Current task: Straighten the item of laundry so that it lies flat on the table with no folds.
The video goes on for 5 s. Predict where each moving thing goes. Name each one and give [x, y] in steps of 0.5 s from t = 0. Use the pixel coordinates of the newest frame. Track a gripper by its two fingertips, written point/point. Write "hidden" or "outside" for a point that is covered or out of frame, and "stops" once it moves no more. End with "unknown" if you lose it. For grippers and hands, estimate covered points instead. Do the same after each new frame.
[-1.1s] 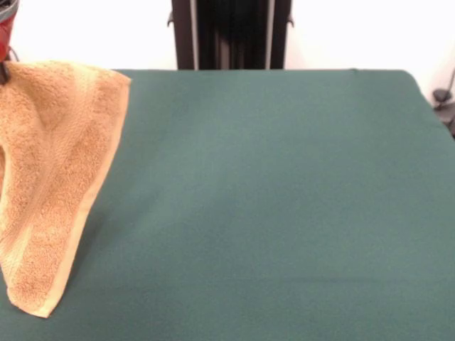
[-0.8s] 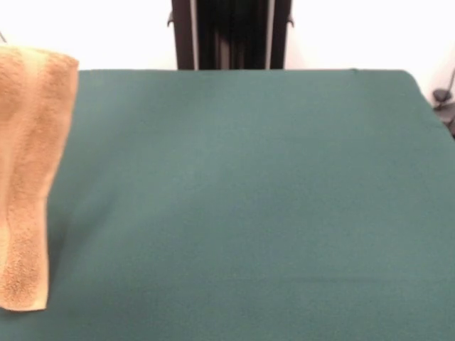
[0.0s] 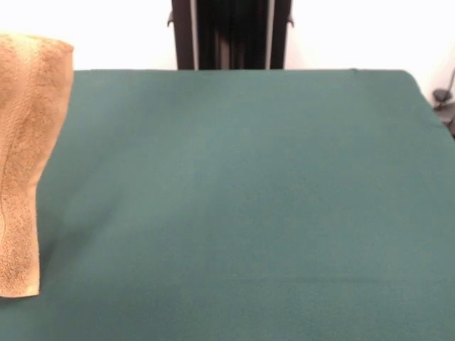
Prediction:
orange towel: [11, 151] [34, 149] [64, 153] [121, 131] [181, 91] [125, 116] [21, 180] [39, 174] [60, 170] [75, 168] [124, 143]
red gripper with black fingers: outside [9, 56]/[11, 50] [48, 60]/[50, 54] [118, 44]/[119, 38] [178, 7]/[178, 2] [148, 10]/[149, 4] outside [33, 74]/[35, 67] [47, 74]/[49, 67] [71, 74]/[72, 67] [131, 55]/[132, 49]

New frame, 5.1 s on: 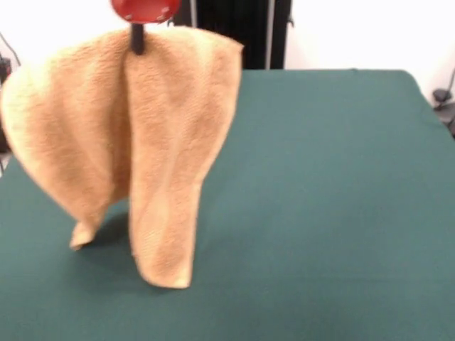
orange towel: [129, 141] [185, 124] [237, 163] [267, 211] [264, 219] stops
red gripper with black fingers: [138, 53]/[139, 47] [198, 43]/[199, 37] [218, 46]/[214, 22] [216, 50]/[207, 9] outside outside outside [59, 32]/[59, 0] [143, 40]/[139, 3] [187, 64]/[177, 22] [205, 79]/[194, 38]

